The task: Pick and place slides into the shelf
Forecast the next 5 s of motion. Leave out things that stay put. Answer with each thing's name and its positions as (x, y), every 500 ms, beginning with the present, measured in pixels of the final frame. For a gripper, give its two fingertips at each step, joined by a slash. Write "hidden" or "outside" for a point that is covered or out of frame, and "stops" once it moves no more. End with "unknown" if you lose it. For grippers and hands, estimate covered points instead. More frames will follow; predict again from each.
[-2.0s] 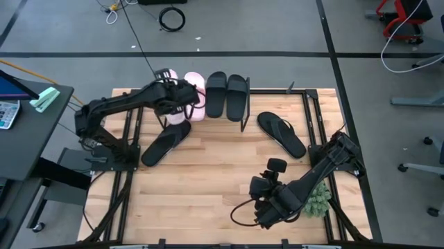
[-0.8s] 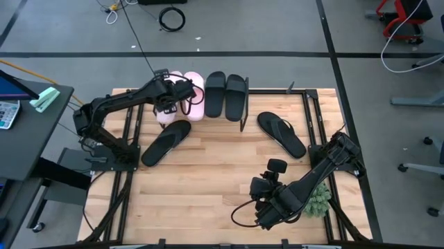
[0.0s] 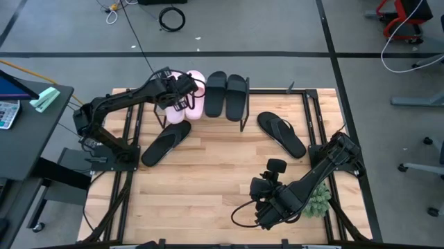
pink slide: (175, 98) (175, 98) (175, 98) (178, 111) (182, 125) (183, 132) stops
robot's left gripper: (174, 83)/(177, 88) (169, 83)/(173, 89) (169, 93)/(173, 100) (179, 125)/(184, 131) (177, 141)/(180, 146) (177, 128)/(181, 134) (182, 136)/(185, 141) (180, 134)/(182, 139) (179, 131)/(181, 135) (182, 139)/(182, 139) (180, 154)/(181, 154)

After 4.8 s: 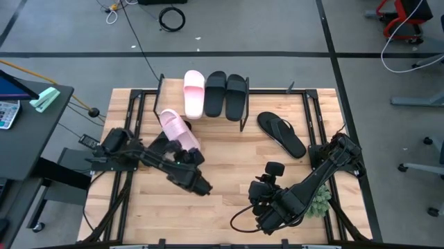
pink slide: (180, 131) (180, 131) (180, 131) (180, 133) (190, 149) (195, 142) (192, 115) (187, 91) (177, 90) (171, 92) (170, 92)
robot's left gripper: (184, 150)/(184, 150) (173, 153)/(177, 157) (166, 138)/(174, 144) (166, 135)/(171, 138) (178, 147)/(179, 147) (200, 148)/(200, 149) (196, 114)/(197, 115) (176, 82)/(177, 82) (166, 84)/(166, 84) (159, 83)/(160, 83) (159, 84)/(160, 84)
robot's right gripper: (254, 182)/(256, 177) (254, 182)/(256, 176) (255, 183)/(256, 177) (255, 183)/(256, 177) (254, 183)/(256, 177) (255, 186)/(256, 180) (257, 191)/(259, 186) stops

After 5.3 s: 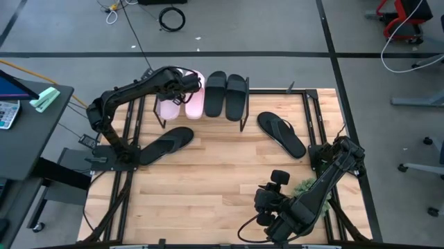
black flip-flop: (165, 146) (165, 146) (165, 146) (165, 146) (165, 146) (165, 146) (165, 146) (165, 146) (165, 146) (165, 146) (179, 148)
robot's left gripper: (161, 85)/(162, 85) (163, 88)/(164, 88) (160, 86)/(164, 90) (168, 96)/(173, 102) (180, 127)/(184, 132) (177, 166)/(180, 171) (164, 170)/(171, 176) (165, 155)/(171, 160) (169, 150)/(174, 155) (174, 148)/(177, 151) (193, 143)/(193, 144)
robot's right gripper: (257, 191)/(259, 186) (257, 191)/(259, 186) (257, 192)/(259, 186) (257, 192)/(259, 186) (258, 191)/(260, 185) (273, 178)/(276, 173) (277, 173)/(280, 169) (280, 165)/(282, 162) stops

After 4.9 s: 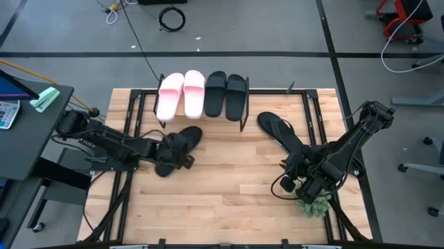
black flip-flop: (178, 151) (181, 139) (183, 139) (185, 141) (187, 143) (187, 143) (187, 143) (187, 143) (187, 143) (188, 142) (190, 140)
robot's left gripper: (189, 149)/(190, 149) (189, 132)/(192, 133) (197, 145)/(202, 149) (176, 161)/(177, 165) (168, 163)/(169, 172) (171, 159)/(173, 167) (173, 160)/(175, 169) (172, 163)/(174, 171) (173, 162)/(175, 170) (173, 158)/(175, 163) (198, 155)/(198, 155)

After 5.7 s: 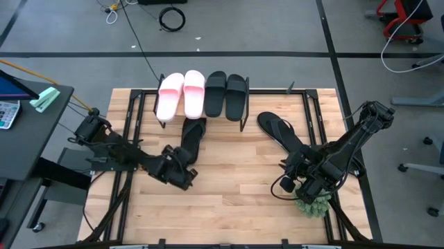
black flip-flop: (192, 137) (192, 137) (199, 127) (201, 119) stops
robot's left gripper: (191, 157)/(191, 157) (191, 153)/(191, 153) (198, 142)/(198, 142) (202, 131)/(202, 131) (208, 134)/(208, 134) (231, 142)/(231, 142) (232, 152)/(232, 153) (228, 162)/(228, 163) (220, 163)/(221, 165) (221, 173)/(221, 174) (220, 178)/(221, 179)
robot's right gripper: (279, 164)/(280, 161) (278, 164)/(280, 161) (278, 163)/(280, 160) (278, 163)/(280, 159) (279, 165)/(280, 161) (290, 149)/(291, 148) (289, 144)/(289, 144) (283, 140)/(286, 136) (278, 137)/(282, 133) (272, 134)/(276, 130) (277, 136)/(280, 132)

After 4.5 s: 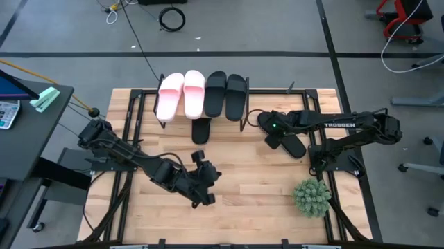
black flip-flop: (282, 135) (281, 135) (279, 135) (279, 135) (278, 138) (273, 146) (257, 158) (239, 159) (233, 151) (228, 148) (228, 149)
robot's left gripper: (221, 173)/(221, 174) (220, 178)/(221, 179) (221, 174)/(222, 176) (221, 175)/(221, 175) (222, 175)/(222, 176) (223, 175)/(224, 177) (222, 178)/(222, 179) (220, 180)/(220, 181) (218, 181)/(218, 182) (215, 184)/(215, 185) (215, 186)/(215, 187)
robot's right gripper: (272, 134)/(276, 130) (277, 136)/(280, 132) (272, 139)/(275, 135) (271, 138)/(275, 135) (274, 138)/(275, 138) (272, 136)/(272, 136) (252, 164)/(252, 164) (230, 155)/(230, 155) (226, 147)/(226, 147) (222, 143)/(224, 141) (222, 153)/(224, 151)

